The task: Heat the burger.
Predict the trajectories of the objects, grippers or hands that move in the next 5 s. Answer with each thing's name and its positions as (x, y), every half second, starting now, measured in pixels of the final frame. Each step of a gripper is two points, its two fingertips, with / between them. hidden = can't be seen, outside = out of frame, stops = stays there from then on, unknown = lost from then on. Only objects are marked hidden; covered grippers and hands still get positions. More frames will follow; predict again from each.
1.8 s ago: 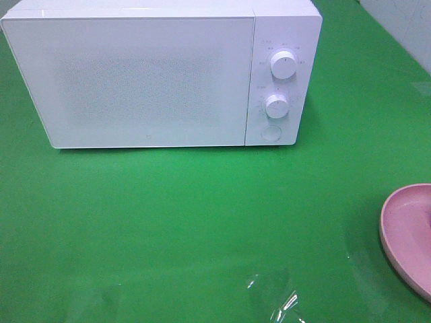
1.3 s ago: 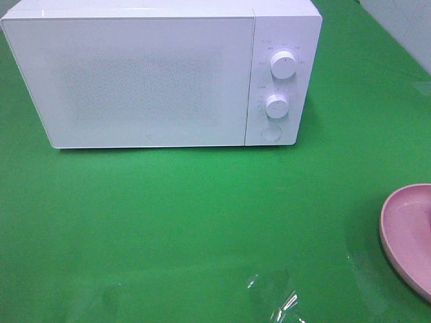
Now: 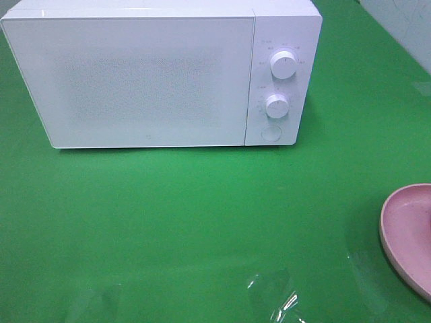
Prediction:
black robot gripper: outside outside outside (412, 101)/(418, 101) (380, 123)/(385, 123) (335, 143)/(340, 143) (314, 142)/(318, 142) (308, 146)/(310, 144) (301, 150)/(302, 147) (296, 149)/(296, 145) (289, 142)/(289, 139)

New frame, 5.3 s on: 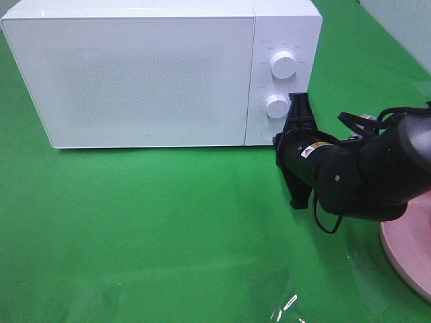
white microwave door: (135, 82) (135, 82) (135, 82) (135, 82) (113, 111) (89, 137) (65, 152) (59, 155) stops
black robot gripper: (283, 139)/(283, 135) (276, 135)/(276, 132) (274, 134)/(274, 132) (271, 134)/(271, 131) (271, 134)/(271, 131) (271, 133)/(271, 131) (272, 135)/(272, 132) (272, 137)/(273, 134) (271, 135)/(273, 133) (288, 145)/(295, 142) (322, 171)/(334, 163)

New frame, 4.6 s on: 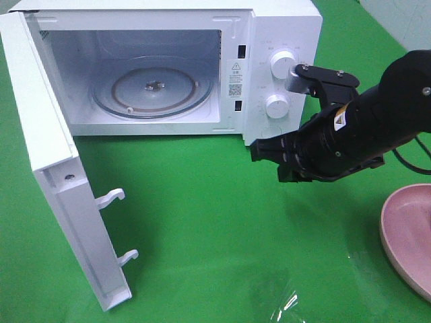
pink plate: (414, 238) (414, 238) (414, 238) (414, 238) (414, 238) (414, 238) (415, 239) (420, 243) (428, 249) hidden hidden
black robot gripper: (291, 147)/(299, 144) (330, 177)/(343, 168) (370, 207)/(387, 191) (382, 237)/(403, 217) (376, 262)/(401, 239) (376, 261)/(399, 240) (385, 254)/(398, 241) (400, 249)/(406, 241) (420, 244)/(425, 238) (429, 239)/(430, 234) (427, 245)/(430, 238)

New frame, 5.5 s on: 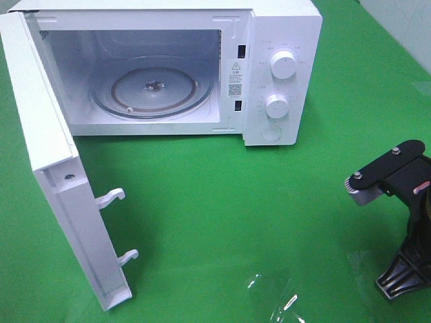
pink plate: hidden (417, 206) (397, 201) (363, 183) (326, 169) (294, 166) (267, 172) (258, 177) (247, 164) (222, 147) (191, 134)
burger with lettuce: hidden hidden (411, 175) (367, 154) (314, 137) (271, 134) (241, 141) (234, 147) (226, 135) (204, 117) (176, 104)
black robot gripper: (426, 250)/(430, 242) (421, 248)/(424, 238) (408, 237)/(409, 227) (381, 212)/(382, 202) (349, 190)/(350, 181) (324, 184)/(326, 175) (312, 186)/(314, 177) (310, 187)/(313, 178) (297, 173)/(300, 163) (265, 153)/(267, 144) (228, 138)/(230, 130)

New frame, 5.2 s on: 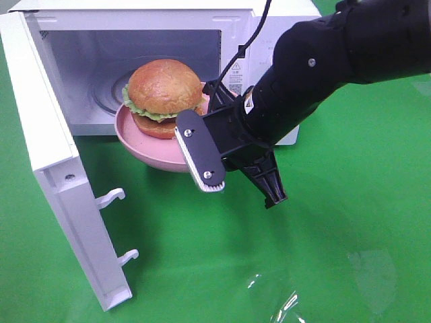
pink plate: (178, 129) (164, 122) (152, 108) (159, 99) (163, 93) (162, 89) (158, 88) stops
burger with lettuce: (164, 98) (151, 94) (140, 80) (145, 71) (149, 65) stops
black robot gripper: (213, 133)/(215, 124) (196, 126)/(198, 118) (178, 112)/(179, 106) (177, 108)/(177, 101) (175, 104)/(176, 97) (175, 100)/(175, 94) (173, 103)/(174, 85) (175, 113)/(176, 75) (185, 126)/(186, 66) (202, 141)/(207, 64) (228, 156)/(238, 74)

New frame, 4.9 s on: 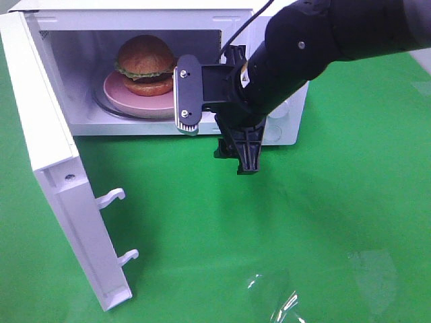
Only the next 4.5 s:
black robot gripper: (220, 152)/(227, 67) (261, 170)/(280, 103) (303, 188)/(333, 138) outside outside outside outside outside outside outside

